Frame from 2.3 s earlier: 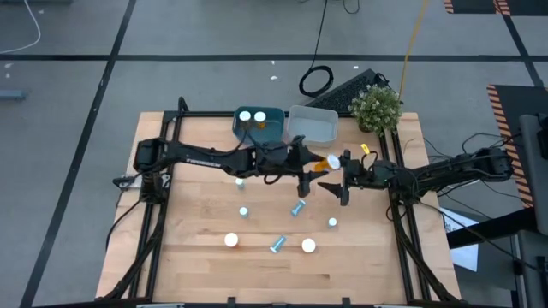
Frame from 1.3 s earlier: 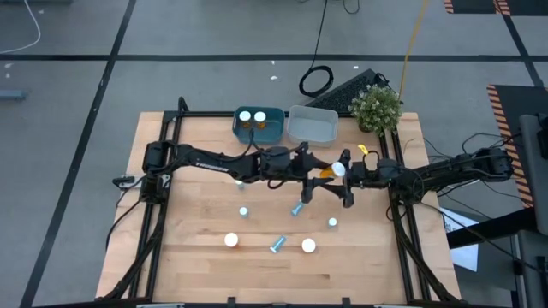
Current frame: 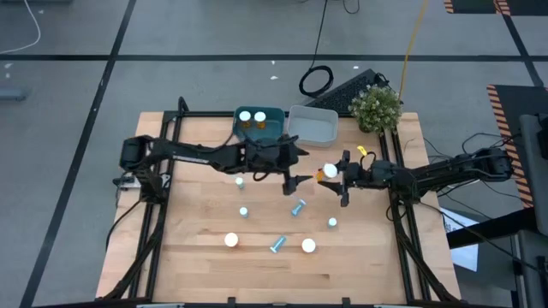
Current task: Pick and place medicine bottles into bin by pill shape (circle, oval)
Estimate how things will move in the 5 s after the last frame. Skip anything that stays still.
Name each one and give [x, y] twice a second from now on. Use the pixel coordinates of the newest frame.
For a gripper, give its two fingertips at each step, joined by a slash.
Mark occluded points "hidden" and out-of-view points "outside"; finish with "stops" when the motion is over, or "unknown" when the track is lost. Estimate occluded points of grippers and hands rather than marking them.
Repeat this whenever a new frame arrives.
amber pill bottle with white cap: [326, 173] [321, 174] [308, 177] [303, 180] [302, 181] [302, 181] [302, 181] [301, 180] hidden hidden hidden
robot's left gripper: [309, 154]/[312, 176] [289, 147]/[294, 168] [298, 157]/[299, 181] [302, 166]/[300, 189] [304, 168]/[302, 190] [303, 170]/[302, 188] [303, 173]/[302, 185] [301, 168]/[300, 180] [286, 136]/[287, 148] [271, 110]/[275, 121] [272, 111]/[275, 121]
robot's right gripper: [318, 181]/[319, 171] [316, 182]/[318, 173] [303, 185]/[305, 176] [299, 188]/[301, 179] [298, 187]/[300, 178] [298, 187]/[300, 178] [298, 187]/[299, 178] [304, 188]/[308, 172] [314, 185]/[318, 168] [318, 183]/[322, 166] [317, 181]/[321, 164]

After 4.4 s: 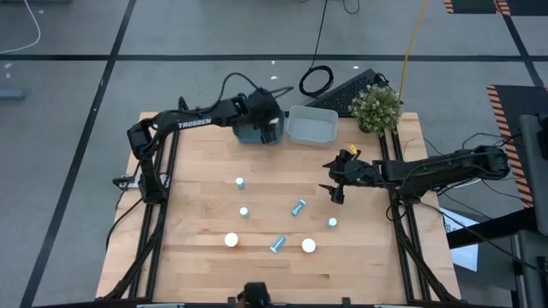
robot's left gripper: [272, 113]/[275, 124] [272, 109]/[276, 120] [273, 113]/[277, 124] [273, 113]/[276, 123] [273, 112]/[277, 125] [273, 110]/[278, 125] [275, 129]/[278, 145] [287, 183]/[286, 199] [299, 221]/[297, 245] [307, 229]/[304, 256] [311, 235]/[306, 260]

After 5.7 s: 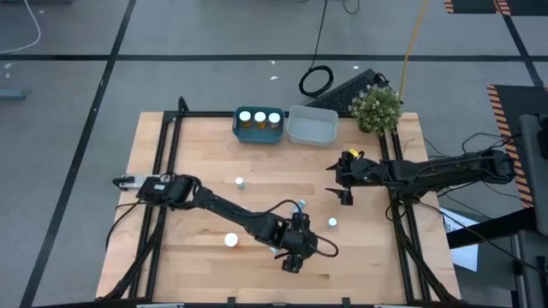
amber pill bottle with white cap: hidden hidden hidden hidden hidden [282, 135] [274, 125] [271, 127] [268, 129] stops
robot's left gripper: [310, 232]/[306, 256] [312, 233]/[308, 255] [312, 238]/[309, 251] [309, 226]/[307, 240] [301, 182]/[300, 196] [281, 125]/[283, 139] [271, 117]/[275, 128] [267, 117]/[273, 127] [266, 121]/[271, 131] stops

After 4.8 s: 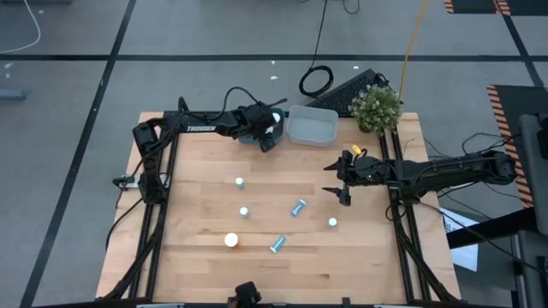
robot's left gripper: [266, 125]/[271, 134] [264, 124]/[270, 135] [264, 118]/[271, 133] [256, 135]/[263, 152] [245, 192]/[246, 212] [229, 226]/[228, 247] [233, 232]/[232, 253] [233, 230]/[231, 250] [234, 230]/[232, 248] [234, 231]/[233, 244] [241, 226]/[239, 239]

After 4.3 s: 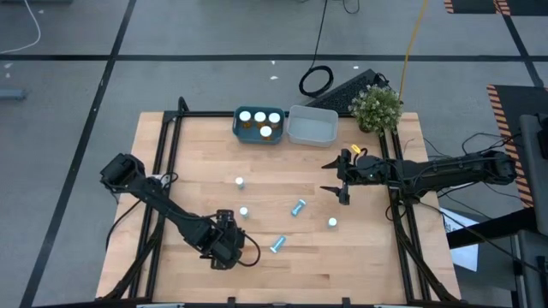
robot's left gripper: [234, 233]/[232, 246] [238, 228]/[237, 242] [245, 224]/[243, 237] [259, 199]/[255, 212] [260, 150]/[257, 163] [251, 114]/[252, 125] [250, 119]/[252, 130] [250, 119]/[253, 130] stops

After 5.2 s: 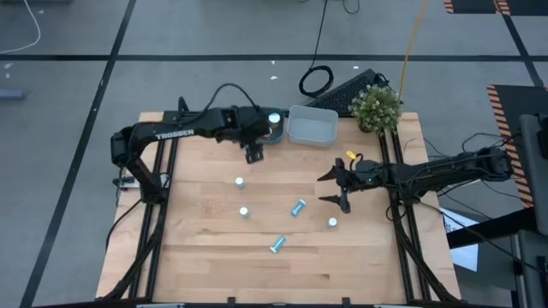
slim blue vial with white cap: [298, 208] [298, 208] [298, 208] [298, 209] [299, 210] [297, 200] [303, 173] [315, 137] hidden hidden hidden
robot's left gripper: [257, 130]/[261, 144] [262, 162]/[265, 176] [267, 168]/[270, 182] [269, 170]/[272, 184] [269, 170]/[273, 184] [269, 170]/[272, 184] [263, 163]/[265, 177] [260, 157]/[263, 171] [264, 162]/[267, 176] [268, 152]/[273, 166] [288, 145]/[290, 163]
robot's right gripper: [319, 197]/[317, 181] [310, 208]/[305, 195] [307, 205]/[300, 194] [305, 208]/[298, 199] [303, 208]/[299, 202] [299, 200]/[296, 195] [306, 177]/[305, 171] [319, 136]/[321, 131] [321, 114]/[322, 107] [318, 123]/[319, 118] [316, 139]/[317, 133]

